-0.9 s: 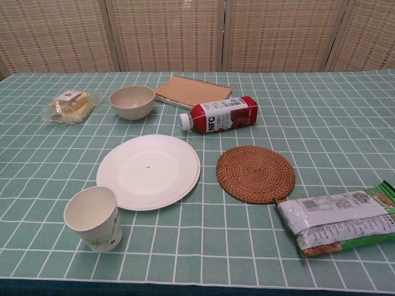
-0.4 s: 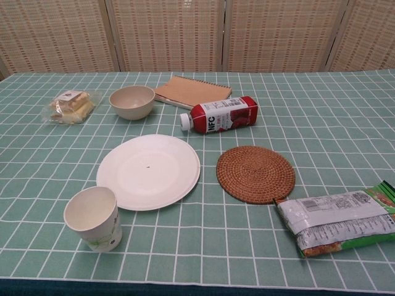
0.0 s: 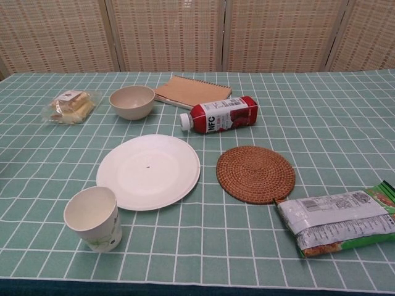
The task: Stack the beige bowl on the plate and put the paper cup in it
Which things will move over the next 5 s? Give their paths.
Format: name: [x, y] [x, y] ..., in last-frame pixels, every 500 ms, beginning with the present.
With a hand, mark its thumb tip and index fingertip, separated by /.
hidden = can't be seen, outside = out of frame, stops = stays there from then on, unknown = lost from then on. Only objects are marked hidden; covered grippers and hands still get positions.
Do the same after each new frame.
beige bowl: [132, 102] [132, 102] [132, 102] [132, 102] [132, 102] [133, 103] [137, 102] [134, 96] [142, 115] [152, 148] [148, 158]
five-fingered robot hand: outside [17, 99]/[40, 62] [79, 103]/[99, 79] [109, 112]/[122, 97] [119, 115]/[127, 104] [123, 114]/[126, 107] [124, 113]/[125, 107] [117, 107]/[119, 102] [118, 127]/[120, 122] [123, 158]/[125, 155] [112, 160]/[137, 149]

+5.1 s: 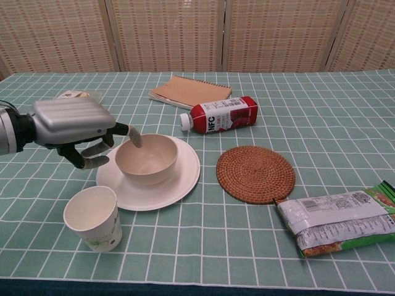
white paper cup: [94, 219] [94, 219] [94, 219] [94, 219] [94, 219] [87, 222] [73, 167] [105, 141] [133, 135] [145, 147] [146, 153]
five-fingered robot hand: [109, 159]/[139, 146] [59, 139]/[104, 104] [56, 174]/[117, 124] [57, 218]/[140, 164] [60, 239]/[143, 192] [74, 248]/[143, 202] [65, 189]/[118, 153] [99, 158]/[137, 134] [129, 149]/[160, 131] [139, 158]/[173, 134] [116, 139]/[156, 98]

